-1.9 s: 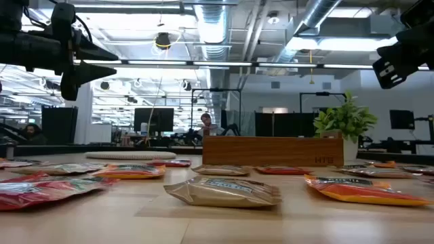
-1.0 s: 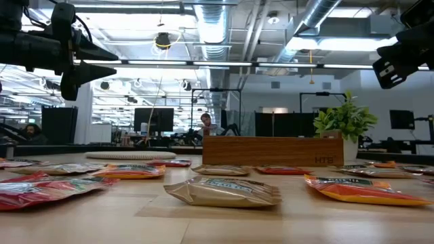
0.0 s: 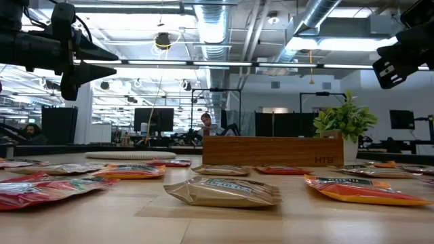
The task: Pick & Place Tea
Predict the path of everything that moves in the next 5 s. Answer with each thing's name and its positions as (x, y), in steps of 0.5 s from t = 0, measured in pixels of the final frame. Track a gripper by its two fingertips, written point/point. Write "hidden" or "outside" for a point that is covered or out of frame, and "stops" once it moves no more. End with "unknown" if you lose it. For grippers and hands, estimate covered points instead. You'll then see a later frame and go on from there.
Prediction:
robot's right gripper: (397, 38)/(380, 51) (397, 38)/(380, 51) (396, 20)/(378, 35) (372, 14)/(360, 29) (369, 19)/(363, 26) (413, 87)/(413, 88) (400, 100)/(400, 100) (371, 118)/(374, 119) (369, 139)/(389, 137) (373, 143)/(398, 142) (376, 158)/(404, 160)

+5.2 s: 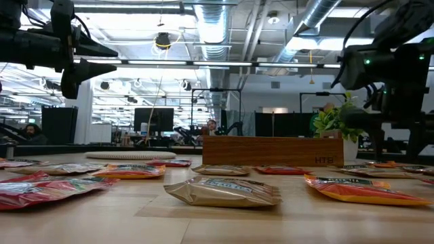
orange tea packet: (384, 165) (389, 165) (390, 164) (389, 163) (389, 163) (395, 163) (399, 158) (366, 133) (333, 108) (305, 95) (303, 118)
robot's right gripper: (379, 160)/(408, 162) (374, 161)/(401, 163) (372, 157)/(399, 160) (370, 170)/(395, 170) (379, 170)/(393, 170) (385, 170)/(392, 170) (392, 166)/(392, 166) (386, 150)/(387, 150) (327, 88)/(327, 88) (299, 92)/(299, 92) (304, 112)/(304, 112)

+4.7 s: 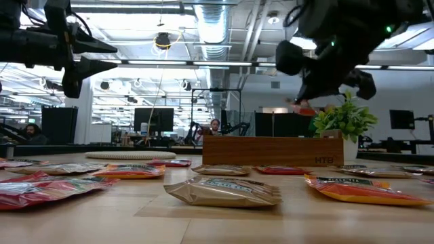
orange tea packet: (302, 108) (303, 125) (302, 125) (303, 131) (303, 138) (304, 145) stops
robot's right gripper: (299, 100)/(299, 100) (305, 116)/(305, 116) (304, 116)/(304, 116) (301, 117)/(305, 119) (300, 118)/(308, 121) (307, 93)/(315, 95) (309, 41)/(315, 43) (253, 46)/(256, 48) (237, 86)/(239, 88) (240, 130)/(242, 130) (244, 140)/(246, 140)

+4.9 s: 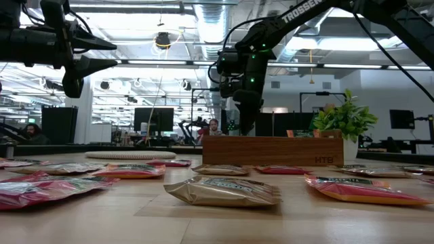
orange tea packet: hidden hidden hidden hidden hidden hidden (261, 86) (283, 98) (304, 111) (307, 120) (310, 124)
robot's right gripper: (242, 134)/(244, 134) (245, 147)/(246, 146) (249, 160)/(250, 159) (248, 160)/(249, 159) (253, 156)/(253, 156) (256, 125)/(256, 125) (269, 71)/(269, 71) (308, 84)/(308, 84) (317, 109)/(317, 109) (314, 118)/(314, 118) (317, 121)/(317, 121)

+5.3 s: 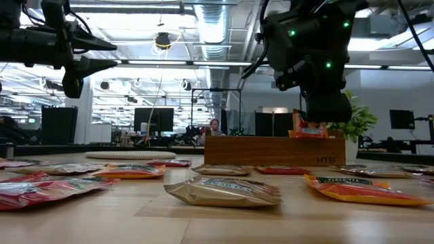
orange tea packet: (310, 124) (311, 124) (311, 127) (310, 141) (310, 146) stops
orange tea packet: (363, 190) (363, 190) (363, 190) (363, 190) (363, 190) (363, 190) (363, 190) (363, 190) (363, 189) (363, 189) (353, 186)
robot's right gripper: (317, 121)/(317, 121) (318, 120)/(318, 120) (320, 121)/(319, 117) (321, 120)/(320, 114) (314, 88)/(313, 84) (336, 39)/(331, 44) (349, 81)/(339, 86) (357, 119)/(338, 128) (346, 163)/(335, 161) (363, 184)/(351, 178) (354, 183)/(350, 181)

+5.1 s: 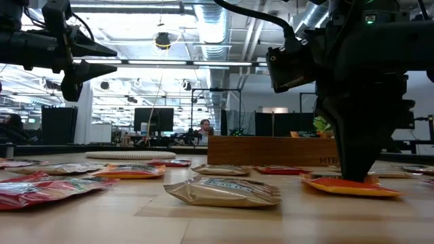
orange tea packet: (350, 185) (362, 187) (353, 142) (330, 88) (313, 70) (308, 76) (310, 88) (313, 100) (314, 111) (315, 121) (315, 127)
robot's right gripper: (351, 182)/(350, 182) (357, 177)/(357, 177) (350, 115)/(350, 115) (342, 45)/(342, 45) (296, 45)/(296, 45) (303, 58)/(303, 58) (329, 74)/(329, 74) (315, 86)/(315, 86) (309, 88)/(309, 88) (317, 106)/(317, 106) (319, 115)/(319, 115)

